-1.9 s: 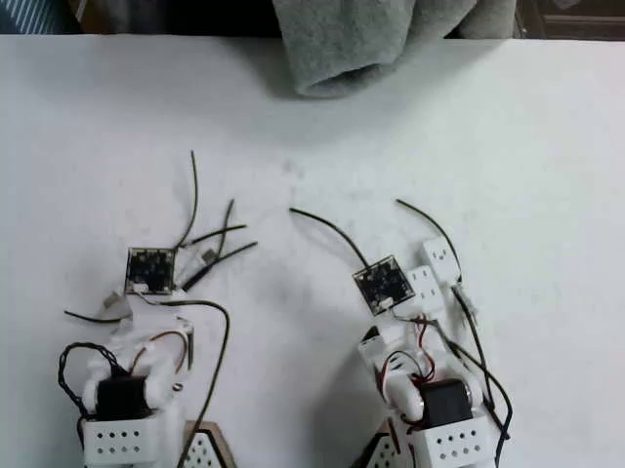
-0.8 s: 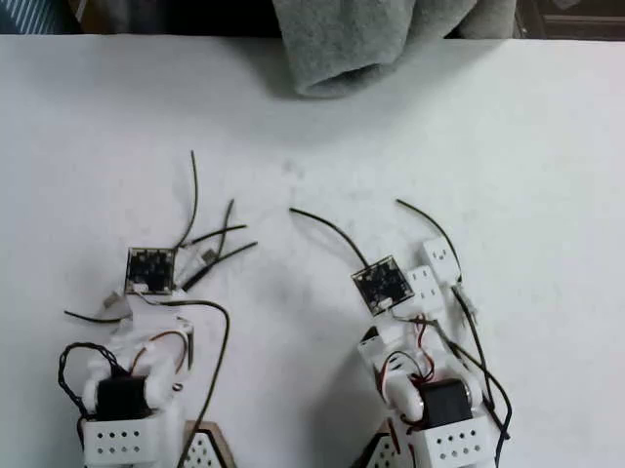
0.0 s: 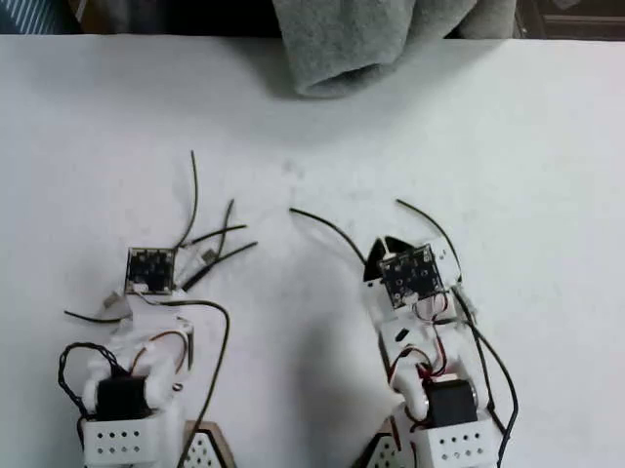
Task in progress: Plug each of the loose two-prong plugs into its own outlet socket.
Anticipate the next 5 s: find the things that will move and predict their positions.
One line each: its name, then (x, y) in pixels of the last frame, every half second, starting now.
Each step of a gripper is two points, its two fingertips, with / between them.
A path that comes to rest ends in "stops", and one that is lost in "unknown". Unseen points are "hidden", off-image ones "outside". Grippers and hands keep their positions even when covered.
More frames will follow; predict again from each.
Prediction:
white outlet socket with black cord: (383, 292) (383, 292) (383, 292) hidden hidden (377, 291) (377, 291) (377, 291) (377, 291) (361, 278) (334, 258)
right gripper: (388, 236)/(378, 238) (436, 225)/(391, 255) (420, 239)/(379, 263) (397, 257)/(361, 278) (384, 265)/(352, 281) (388, 250)/(361, 258) (384, 245)/(358, 253) (389, 254)/(363, 262) (384, 271)/(361, 278) (370, 265)/(349, 269) (350, 243)/(330, 243)

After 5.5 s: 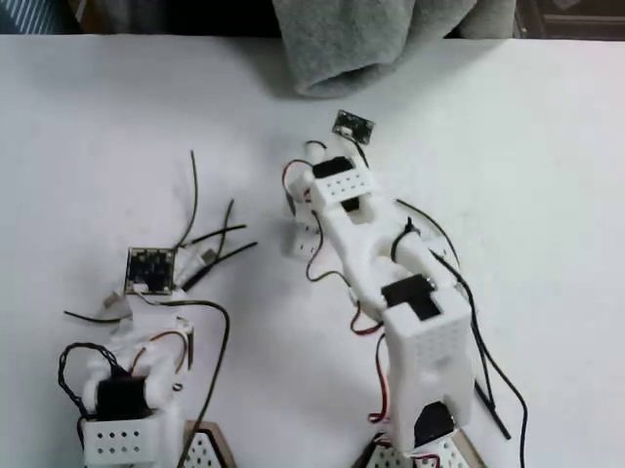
left gripper: (149, 318)/(162, 318) (149, 318)/(162, 318) (149, 318)/(162, 318) (149, 318)/(162, 318) (150, 309)/(164, 311) (109, 260)/(123, 265) (78, 256)/(92, 264) (89, 278)/(104, 293) (101, 271)/(120, 290) (105, 273)/(124, 294) (112, 276)/(131, 296)
right gripper: (330, 221)/(311, 216) (335, 207)/(315, 205) (341, 193)/(318, 194) (350, 236)/(327, 244) (357, 262)/(335, 272) stops

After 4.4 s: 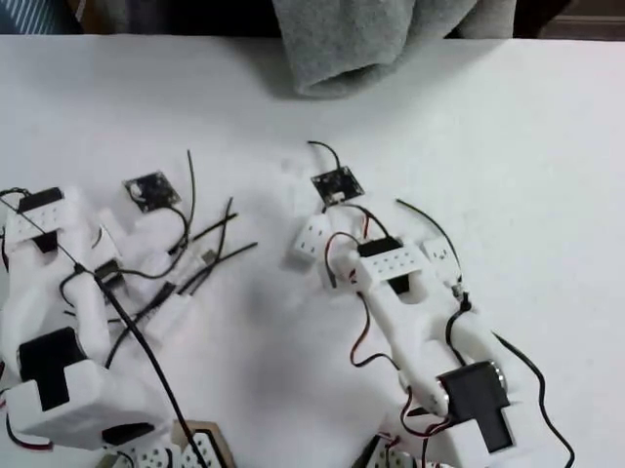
white outlet socket with black cord: (149, 277) (158, 274) (166, 271) (168, 269) (164, 269) (166, 268) (186, 248) (211, 223) (211, 223) hidden hidden
left gripper: (103, 273)/(123, 293) (110, 275)/(129, 295) (117, 278)/(136, 297) (122, 284)/(134, 295) (115, 285)/(127, 296) (118, 285)/(130, 297) (145, 221)/(159, 229) (186, 141)/(202, 142) (223, 132)/(241, 128) (217, 150)/(235, 144) (227, 159)/(241, 147)

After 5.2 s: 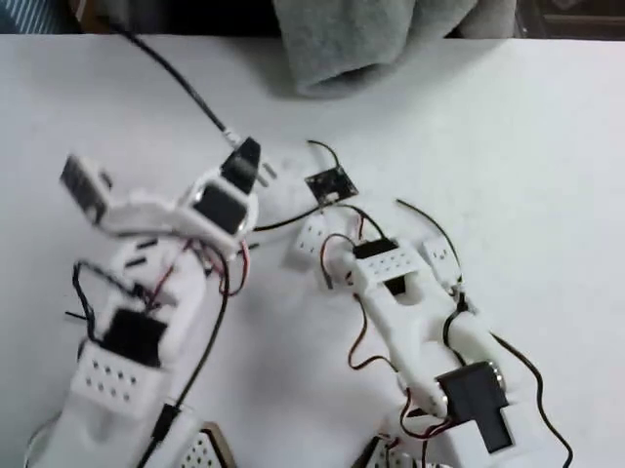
white two-prong plug with black cord: (248, 156) (221, 189) (167, 174) (162, 173) (152, 172) (143, 171) (138, 168) (141, 163) (145, 159) (157, 160) (190, 162)
left gripper: (244, 156)/(253, 139) (220, 189)/(222, 170) (167, 175)/(163, 156) (161, 175)/(153, 159) (156, 170)/(146, 158) (150, 165)/(139, 157) (147, 162)/(135, 157) (151, 162)/(139, 158) (154, 163)/(143, 159) (165, 164)/(156, 159) (196, 167)/(187, 162)
right gripper: (358, 267)/(337, 277) (357, 265)/(336, 275) (338, 238)/(315, 255) (255, 230)/(232, 254) (234, 206)/(211, 229) (213, 182)/(191, 204) (197, 162)/(176, 183) (195, 156)/(175, 176) (192, 149)/(174, 169) (340, 125)/(315, 136) (467, 187)/(439, 193)

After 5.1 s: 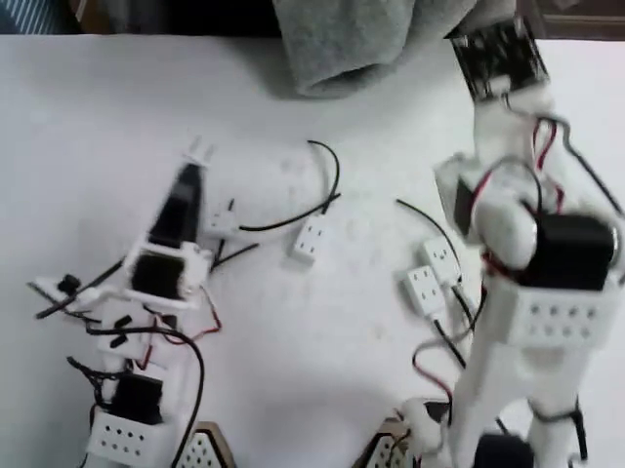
white two-prong plug with black cord: (194, 163) (277, 226) (284, 242) (264, 222) (262, 192) hidden hidden hidden hidden hidden hidden
left gripper: (200, 168)/(191, 163) (272, 224)/(286, 227) (276, 239)/(295, 245) (256, 217)/(272, 223) (254, 187)/(270, 194) (267, 168)/(285, 173) (261, 191)/(278, 197) (251, 214)/(267, 222) (245, 216)/(261, 224) (152, 202)/(168, 210) (112, 203)/(127, 211)
right gripper: (483, 197)/(455, 203) (475, 274)/(447, 281) (457, 291)/(432, 296) (454, 292)/(430, 295) (449, 293)/(425, 295) (449, 292)/(425, 294) (450, 292)/(426, 292) (450, 292)/(426, 292) (450, 292)/(426, 292) (395, 261)/(370, 265) (350, 239)/(326, 242)

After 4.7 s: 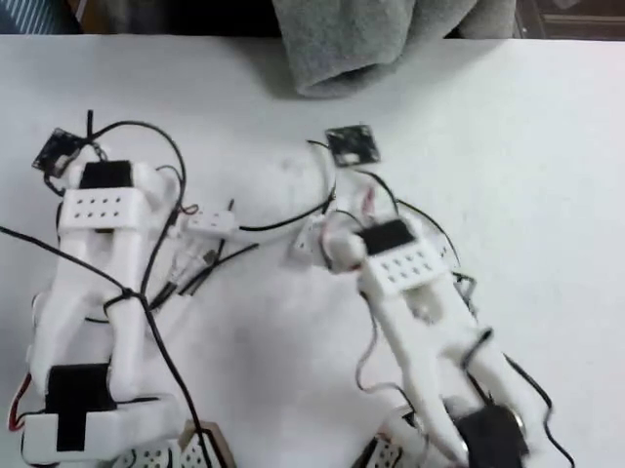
white outlet socket with black cord: (311, 238) (302, 243) (293, 249) (284, 254) hidden hidden hidden (258, 252) (264, 248) (274, 246) (279, 248)
white outlet socket with black cord: (211, 223) (207, 224) (204, 225) (200, 225) (196, 226) (193, 226) (191, 226) (193, 225) (196, 226) stops
left gripper: (114, 203)/(130, 211) (110, 203)/(125, 211) (105, 204)/(121, 212) stops
right gripper: (357, 241)/(333, 247) (344, 238)/(321, 239) (331, 235)/(308, 232) (318, 232)/(296, 224) (297, 238)/(274, 233) (275, 243)/(252, 242) (264, 246)/(241, 245) (271, 243)/(248, 241) (283, 252)/(262, 251) (295, 265)/(276, 260) (299, 267)/(281, 249)

